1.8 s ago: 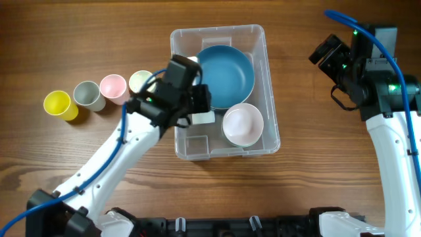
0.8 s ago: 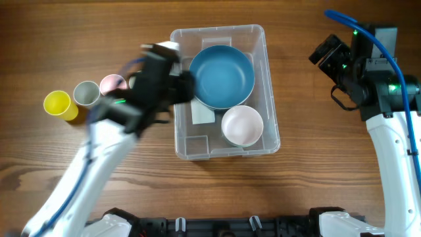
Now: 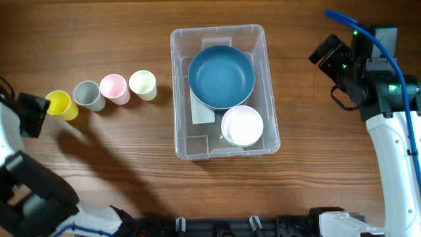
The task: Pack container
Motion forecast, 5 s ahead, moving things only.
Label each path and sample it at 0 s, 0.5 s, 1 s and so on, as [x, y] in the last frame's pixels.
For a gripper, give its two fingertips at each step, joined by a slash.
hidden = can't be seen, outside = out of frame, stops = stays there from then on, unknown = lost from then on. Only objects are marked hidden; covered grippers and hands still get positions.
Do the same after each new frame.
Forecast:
yellow cup: [60, 105] [55, 105] [170, 88] [186, 105] [203, 122] stops
grey cup: [89, 96] [89, 96] hidden hidden [89, 96] [86, 90] [83, 84] [118, 83] [199, 103] [203, 118] [203, 118]
robot's left gripper: [40, 125]/[48, 107] [48, 116]/[48, 116] [158, 92]/[158, 92] [190, 117]/[191, 117] [148, 89]/[175, 88] [66, 106]/[82, 91] [81, 108]/[81, 108] [112, 85]/[113, 85] [192, 105]/[192, 105] [169, 104]/[190, 104] [82, 93]/[100, 80]

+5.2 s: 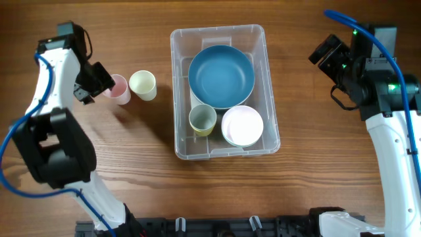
pink cup: [115, 89] [97, 85] [194, 106] [204, 114] stops
pale green cup: [143, 86] [143, 86] hidden [143, 86] [144, 87] [156, 92] [190, 102] [202, 112] stops
robot's left gripper: [96, 100]/[110, 90] [86, 93]/[87, 93] [177, 103]/[178, 103] [176, 106]/[201, 110] [118, 87]/[138, 79] [134, 98]/[134, 98] [170, 97]/[170, 97] [172, 111]/[205, 111] [128, 81]/[170, 75] [52, 100]/[94, 79] [91, 135]/[122, 120]

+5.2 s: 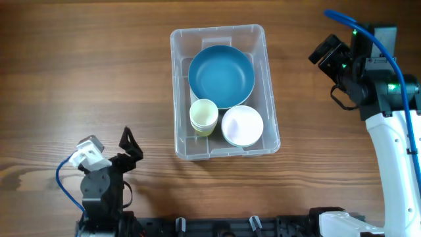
robot's right gripper: [316, 49]/[344, 73] [316, 49]/[344, 73] [315, 50]/[344, 74] [308, 75]/[348, 76] [296, 130]/[331, 127] [300, 131]/[335, 131] stops

